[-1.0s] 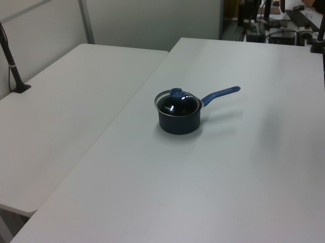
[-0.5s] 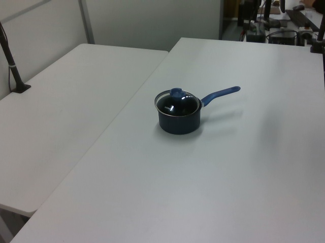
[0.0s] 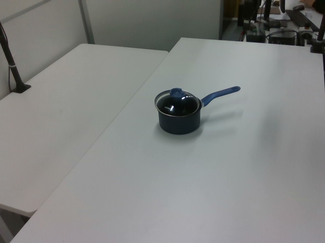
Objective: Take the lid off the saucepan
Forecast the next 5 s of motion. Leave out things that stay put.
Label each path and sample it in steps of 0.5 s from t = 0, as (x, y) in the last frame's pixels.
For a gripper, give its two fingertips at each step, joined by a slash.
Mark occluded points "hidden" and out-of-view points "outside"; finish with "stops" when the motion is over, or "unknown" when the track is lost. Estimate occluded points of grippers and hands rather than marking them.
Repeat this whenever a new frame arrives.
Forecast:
glass lid with blue knob: (177, 102) (177, 102) (177, 102) (177, 102) (177, 102) (177, 102) (177, 102) (175, 95) (198, 76) (238, 58) (265, 64)
gripper: (253, 21)/(246, 30) (243, 28)/(240, 37) (210, 49)/(197, 56) (194, 71)/(178, 76) (189, 89)/(172, 94) (186, 94)/(169, 99) (182, 96)/(171, 100) (180, 89)/(170, 92) (198, 69)/(189, 74) (240, 44)/(237, 50) (269, 58)/(270, 63)

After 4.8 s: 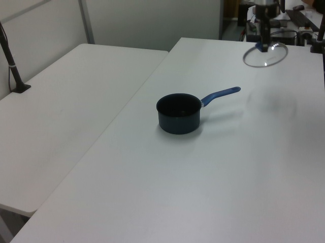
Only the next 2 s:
glass lid with blue knob: (265, 55) (265, 81) (262, 99) (256, 111) (255, 112)
gripper: (264, 47)/(265, 52) (269, 83)/(270, 89) (264, 91)/(265, 98) (258, 108)/(257, 116) (255, 76)/(251, 87)

